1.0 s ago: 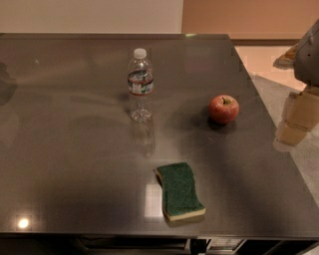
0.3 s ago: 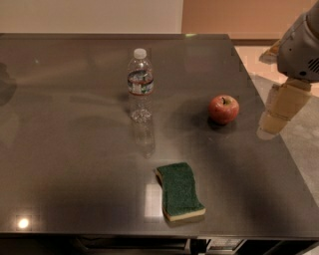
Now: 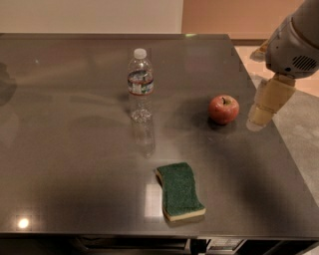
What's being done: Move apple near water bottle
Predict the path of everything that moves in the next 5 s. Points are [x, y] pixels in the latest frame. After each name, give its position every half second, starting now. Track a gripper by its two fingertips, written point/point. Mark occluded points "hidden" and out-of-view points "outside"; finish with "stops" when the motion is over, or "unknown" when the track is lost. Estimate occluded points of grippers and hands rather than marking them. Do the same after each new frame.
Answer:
red apple: [224, 110] [224, 110] [224, 110] [224, 110] [224, 110] [224, 110] [223, 106] [208, 99] [190, 98] [176, 102] [170, 106]
robot gripper: [253, 127]/[253, 57] [245, 121]/[246, 59] [239, 120]/[240, 65] [233, 126]/[232, 73] [227, 126]/[227, 83] [223, 123]/[222, 94] [221, 119]/[220, 94] [206, 112]/[205, 87] [187, 110]/[187, 85] [175, 115]/[173, 89] [169, 119]/[167, 93]

